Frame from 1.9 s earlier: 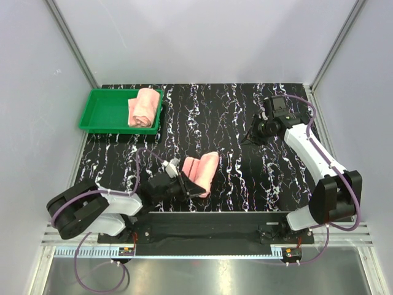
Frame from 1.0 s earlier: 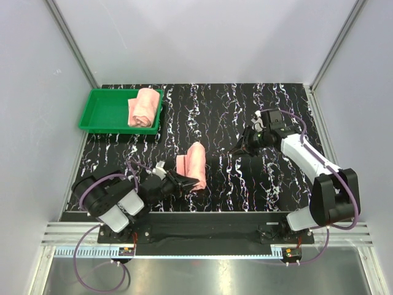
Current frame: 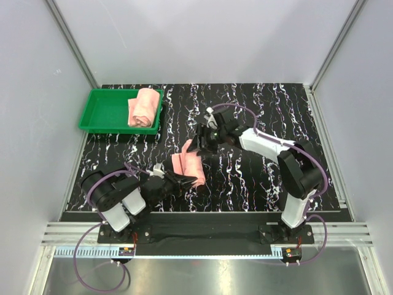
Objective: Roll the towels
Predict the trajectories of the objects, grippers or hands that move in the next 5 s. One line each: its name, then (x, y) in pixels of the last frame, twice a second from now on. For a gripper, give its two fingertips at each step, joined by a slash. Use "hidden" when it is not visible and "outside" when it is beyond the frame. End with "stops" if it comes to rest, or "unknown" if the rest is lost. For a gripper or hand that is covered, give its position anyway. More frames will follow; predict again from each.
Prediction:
robot's left gripper: (196, 179)/(196, 177) (196, 179)/(196, 177) (196, 181)/(197, 179) (197, 181)/(197, 179) (198, 185)/(199, 181) (199, 185)/(201, 179) (180, 181)/(189, 176) (173, 178)/(193, 177) (181, 179)/(202, 182) (189, 180)/(193, 181) (188, 180)/(192, 181)
robot's right gripper: (188, 152)/(197, 154) (190, 161)/(201, 161) (193, 163)/(211, 162) (190, 162)/(201, 161) (195, 164)/(195, 164) (196, 163)/(196, 163) (194, 160)/(194, 160) (193, 163)/(193, 163) (193, 163)/(193, 163) (194, 164)/(194, 164) (200, 156)/(217, 157)

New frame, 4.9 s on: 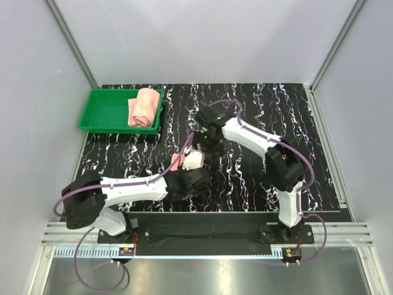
pink towel: (188, 168) (197, 169) (206, 173) (208, 178) (203, 176) (199, 172) (199, 172) (198, 172) (199, 169) (204, 159) (206, 155)
robot's left gripper: (187, 180)/(191, 181) (197, 179)/(200, 180) (200, 188)/(203, 189) (200, 194)/(203, 195) (195, 191)/(198, 191) (194, 187)/(196, 186) (200, 188)/(201, 186) (200, 187)/(201, 185) (199, 188)/(204, 179) (191, 176)/(201, 172) (191, 171)/(200, 168)
robot's right gripper: (195, 160)/(212, 160) (211, 148)/(228, 153) (221, 138)/(236, 146) (220, 141)/(235, 150) (217, 147)/(228, 156) (214, 164)/(222, 171) (203, 171)/(210, 176) (196, 171)/(199, 173) (198, 169)/(200, 169) (203, 158)/(205, 158) (205, 154)/(207, 155)

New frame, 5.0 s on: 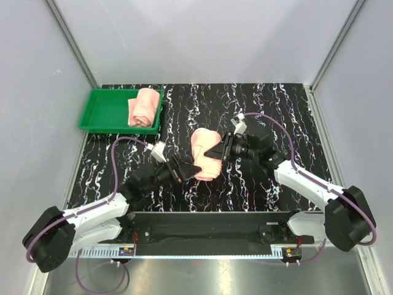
pink towel: (206, 154) (205, 152) (203, 150) (200, 146) (199, 144) (187, 135) (144, 104) (123, 98) (124, 106) stops
robot's left gripper: (191, 170)/(200, 167) (187, 160)/(194, 159) (191, 157)/(195, 156) (191, 151)/(192, 152) (193, 151)/(193, 151) (185, 143)/(185, 143) (143, 111)/(143, 110) (114, 97)/(114, 96) (119, 113)/(119, 113) (114, 115)/(119, 107) (105, 112)/(114, 101)
robot's right gripper: (205, 154)/(207, 155) (206, 156)/(208, 156) (202, 150)/(203, 150) (199, 146)/(200, 146) (200, 145)/(203, 147) (199, 141)/(210, 144) (210, 142)/(224, 145) (211, 154)/(224, 158) (210, 160)/(223, 162) stops

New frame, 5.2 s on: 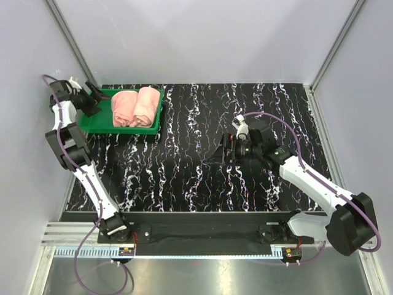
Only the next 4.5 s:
robot's left gripper: (100, 108)/(109, 97) (89, 101)/(101, 90) (111, 113)/(133, 111) (113, 154)/(133, 148) (117, 147)/(138, 145) (112, 146)/(132, 142) stops
robot's right gripper: (208, 161)/(220, 163) (208, 158)/(221, 160) (204, 152)/(216, 154) (211, 150)/(223, 150) (214, 151)/(228, 151) (219, 147)/(234, 148) (251, 132)/(271, 136) (276, 144)/(296, 150) (275, 133)/(293, 135) (272, 133)/(291, 135)

